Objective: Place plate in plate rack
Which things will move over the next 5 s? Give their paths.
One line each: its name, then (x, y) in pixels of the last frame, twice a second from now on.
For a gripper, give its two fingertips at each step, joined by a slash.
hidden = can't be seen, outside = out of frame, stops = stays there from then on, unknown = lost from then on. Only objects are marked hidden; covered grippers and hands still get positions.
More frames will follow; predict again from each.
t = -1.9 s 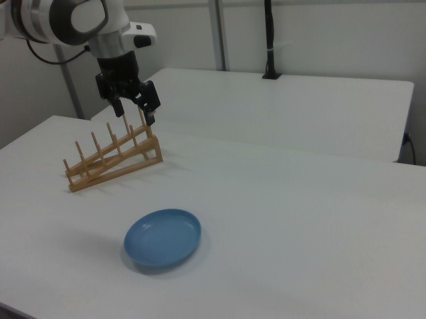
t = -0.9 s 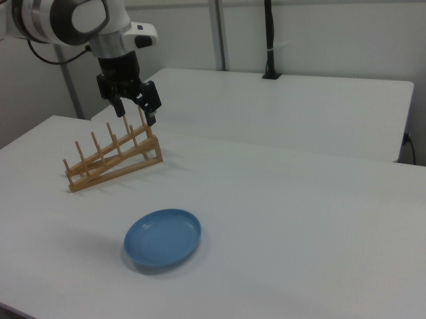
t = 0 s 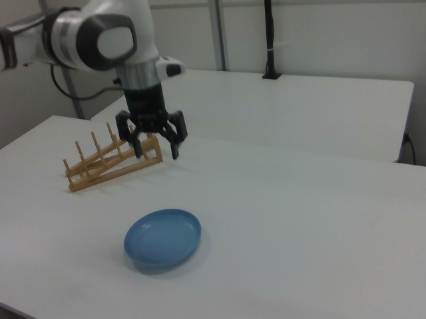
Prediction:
blue plate: (162, 238) (162, 238) (162, 238) (162, 238) (170, 228) (180, 213) (181, 186) (158, 130) (139, 103) (121, 93) (104, 89)
gripper: (176, 158)/(142, 157) (189, 199)/(160, 197) (204, 225)/(175, 222) (216, 238)/(190, 235) (208, 241)/(202, 240) (211, 229)/(208, 228) (213, 178)/(212, 178) (185, 121)/(184, 121) (141, 85)/(140, 85) (122, 74)/(122, 74) (105, 73)/(104, 73)

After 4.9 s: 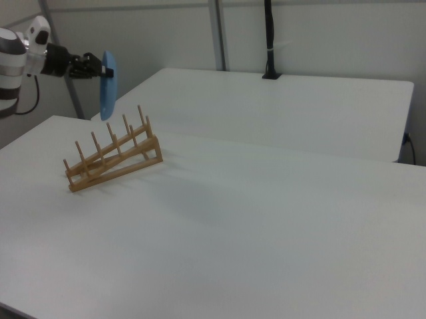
blue plate: (109, 86) (93, 96) (93, 102) (100, 108) (103, 118) (106, 129) (107, 134) stops
gripper: (112, 74)/(111, 74) (93, 78)/(93, 78) (97, 87)/(96, 88) (104, 90)/(103, 91) (107, 98)/(106, 99) (103, 104)/(102, 106) (106, 100)/(99, 111) (101, 83)/(86, 90) (93, 88)/(79, 86) (101, 102)/(90, 94) (126, 110)/(111, 99)

